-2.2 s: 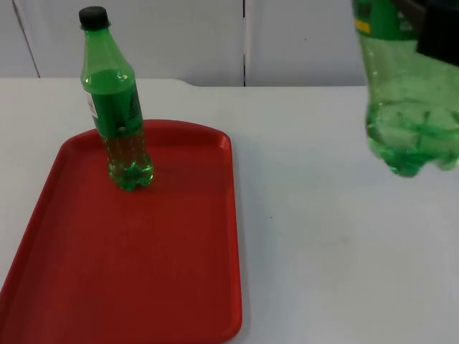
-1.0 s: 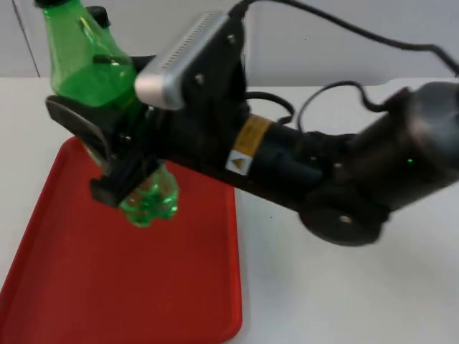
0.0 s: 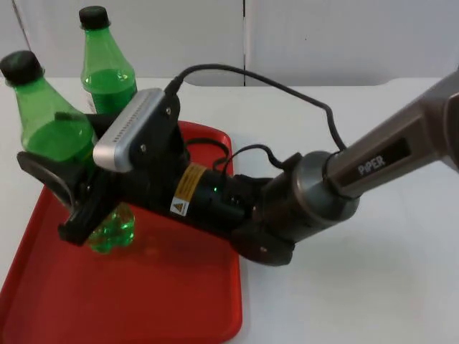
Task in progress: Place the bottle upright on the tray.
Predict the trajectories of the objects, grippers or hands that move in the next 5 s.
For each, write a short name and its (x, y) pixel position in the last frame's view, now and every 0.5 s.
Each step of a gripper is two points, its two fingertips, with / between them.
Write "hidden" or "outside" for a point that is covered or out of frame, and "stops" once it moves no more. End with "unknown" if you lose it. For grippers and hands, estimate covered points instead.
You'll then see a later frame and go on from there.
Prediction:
green plastic bottle with black cap: (70, 159) (70, 161) (76, 168) (76, 168) (83, 167) (90, 169) (100, 173) (103, 169) stops
robot's right gripper: (24, 154)/(53, 124) (24, 155)/(53, 124) (28, 164)/(56, 132) (29, 166)/(56, 134) (27, 175)/(62, 135) (53, 191)/(87, 151) (83, 214)/(115, 174) (100, 227)/(132, 191) (97, 226)/(136, 184) (131, 213)/(176, 166) (214, 218)/(268, 181)

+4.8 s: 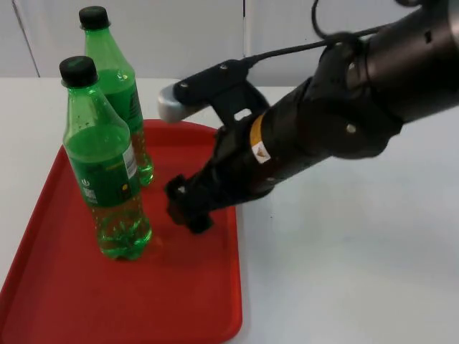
robot's right gripper: (187, 210)/(241, 173) (241, 230)/(296, 191) (242, 187)/(305, 151) (278, 119)/(348, 83) (368, 102)/(437, 61) outside outside stops

